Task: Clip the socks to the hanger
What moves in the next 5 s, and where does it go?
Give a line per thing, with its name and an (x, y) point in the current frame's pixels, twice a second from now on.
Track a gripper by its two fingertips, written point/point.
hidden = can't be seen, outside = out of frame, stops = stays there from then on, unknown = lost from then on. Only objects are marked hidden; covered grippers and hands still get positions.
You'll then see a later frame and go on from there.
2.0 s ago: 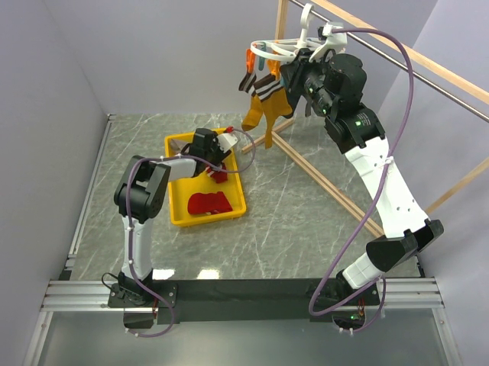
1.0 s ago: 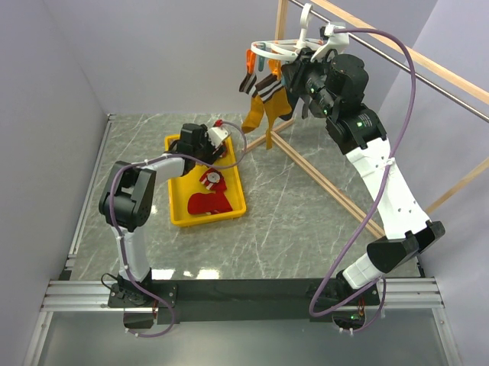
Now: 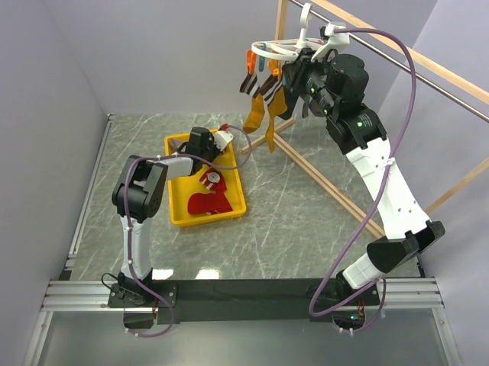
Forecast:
grey sock with striped cuff: (189, 146) (189, 153) (202, 157) (203, 172) (203, 198) (203, 205) (203, 205) (204, 206) (205, 207) (206, 209) (207, 203)
red Santa sock: (213, 180) (213, 180) (213, 180) (213, 180) (213, 180) (213, 181) (214, 183) (214, 186) (215, 190) (216, 193) (218, 187)
robot's left gripper: (212, 152)/(213, 153) (205, 139)/(205, 139) (203, 130)/(203, 130) (200, 145)/(200, 145) (210, 184)/(210, 184) (207, 194)/(212, 196) (210, 196)/(217, 201) (212, 194)/(219, 200) (216, 201)/(221, 209) (218, 205)/(223, 213) (223, 202)/(224, 203)

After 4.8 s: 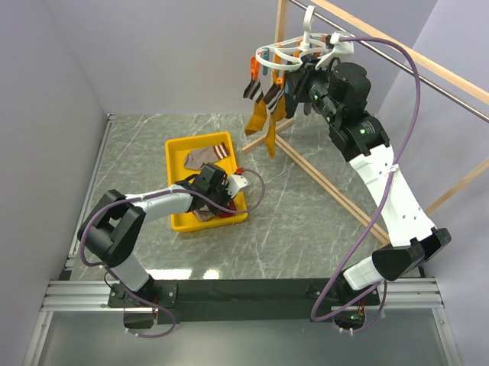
grey sock with striped cuff: (207, 210) (208, 192) (198, 206) (196, 206) (195, 206) (201, 193) (226, 182) (264, 163) (282, 144) (281, 140) (285, 138)
red Santa sock: (216, 195) (220, 174) (217, 181) (216, 181) (215, 178) (214, 177) stops
red sock: (215, 207) (219, 188) (213, 195) (209, 206) (209, 204) (210, 200) (210, 198) stops
white round clip hanger: (303, 52) (303, 52) (303, 52) (303, 52) (303, 52) (303, 52) (302, 53) (305, 56) (311, 59) stops
robot's left gripper: (224, 206)/(224, 207) (219, 173)/(220, 173) (209, 187)/(210, 188) (211, 202)/(213, 203) (211, 196)/(213, 197) (212, 185)/(212, 185) (228, 159)/(228, 159) (277, 140)/(277, 140) (294, 108)/(294, 108) (286, 111)/(286, 111) (289, 105)/(289, 105)

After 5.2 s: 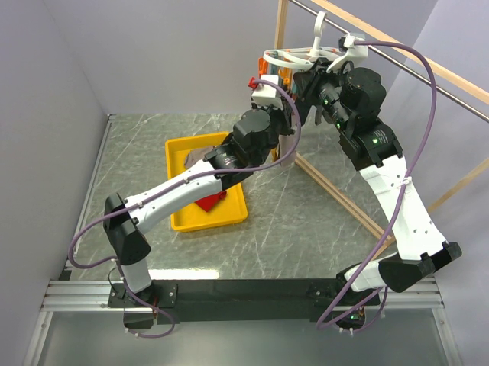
grey sock with striped cuff: (288, 137) (288, 136) (291, 134) (295, 133) (293, 134) (285, 133) (271, 128) (267, 128) (262, 128) (260, 127) (264, 125)
robot's left gripper: (291, 104)/(291, 104) (298, 104)/(298, 104) (298, 101)/(298, 101) (300, 100)/(300, 100) (300, 100)/(300, 100) (288, 99)/(288, 99) (278, 95)/(278, 95) (271, 95)/(271, 95) (267, 91)/(267, 91) (265, 90)/(265, 90) (258, 90)/(263, 90)
robot's right gripper: (297, 74)/(303, 74) (299, 75)/(305, 75) (299, 75)/(305, 75) (300, 75)/(306, 75) (298, 75)/(308, 75) (292, 76)/(318, 77) (291, 89)/(315, 88) (282, 84)/(302, 83) (287, 81)/(307, 80) (288, 78)/(302, 76) (289, 81)/(293, 80)

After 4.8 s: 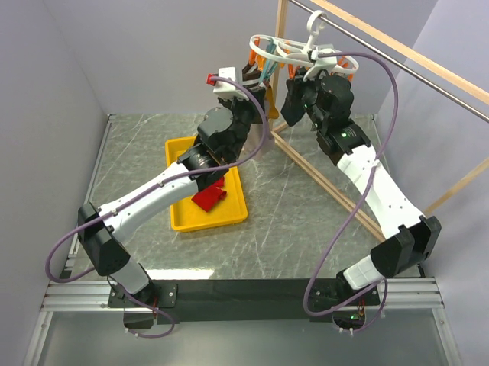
grey sock with striped cuff: (259, 127) (275, 122) (270, 122) (266, 126) (268, 127) (265, 127) (272, 128) (275, 131) (273, 133) (279, 136) (274, 134)
white round clip hanger: (304, 56) (311, 61) (311, 64) (307, 66) (305, 66) (306, 67) (308, 66) stops
robot's left gripper: (263, 89)/(263, 89) (256, 100)/(274, 104) (281, 95)/(292, 99) (279, 84)/(288, 86) (281, 84)/(291, 86) (289, 84)/(295, 87) (290, 86)/(291, 87) (285, 89)/(287, 90) (290, 89)/(292, 91) (293, 92)/(296, 94) (292, 93)/(297, 95)
robot's right gripper: (289, 81)/(293, 80) (288, 86)/(292, 86) (287, 90)/(290, 89) (284, 94)/(287, 92) (284, 94)/(287, 93) (284, 95)/(287, 94) (283, 98)/(292, 95) (287, 91)/(300, 89) (288, 83)/(303, 85) (289, 83)/(302, 85) (293, 83)/(295, 84)

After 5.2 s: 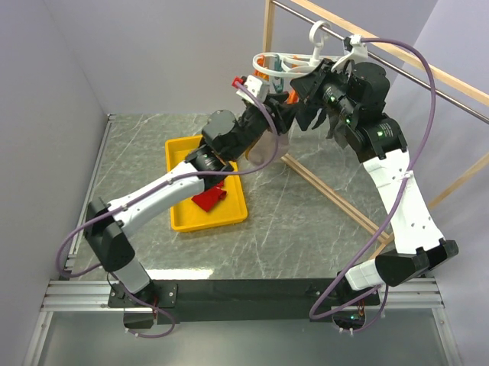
grey sock with striped cuff: hidden (206, 156) (206, 156) (206, 156) (206, 156) (206, 156) (195, 164) (206, 165) (229, 165) (269, 172) (286, 151)
robot's left gripper: (287, 95)/(300, 102) (195, 119)/(211, 120) (182, 163)/(194, 158) (198, 139)/(210, 139) (210, 153)/(222, 156) (213, 153)/(221, 156) (210, 160)/(210, 160) (205, 137)/(205, 137) (234, 146)/(234, 146) (277, 149)/(277, 149) (293, 129)/(293, 129)

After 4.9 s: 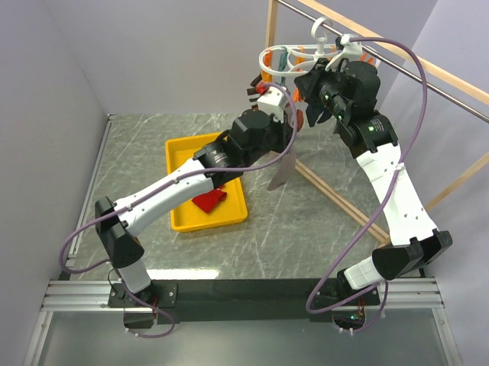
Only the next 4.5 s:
grey sock with striped cuff: (275, 125) (273, 127) (273, 126) (273, 127) (273, 127) (274, 127) (276, 126) (274, 128) (274, 128) (264, 126)
grey sock with striped cuff: (287, 153) (285, 146) (285, 142) (284, 139) (281, 139) (281, 137) (284, 137) (285, 137) (283, 136) (278, 130)
robot's left gripper: (293, 131)/(293, 131) (291, 125)/(291, 125) (295, 117)/(295, 117) (294, 114)/(294, 114) (290, 109)/(290, 109) (292, 107)/(292, 107) (293, 109)/(293, 109) (293, 104)/(293, 104) (291, 108)/(291, 108) (274, 107)/(274, 107)
robot's right gripper: (298, 79)/(301, 79) (300, 79)/(302, 79) (302, 78)/(304, 78) (302, 79)/(304, 79) (303, 79)/(305, 78) (304, 79)/(306, 79) (304, 79)/(306, 79) (305, 79)/(307, 79) (297, 79)/(320, 85) (316, 86)/(342, 94)

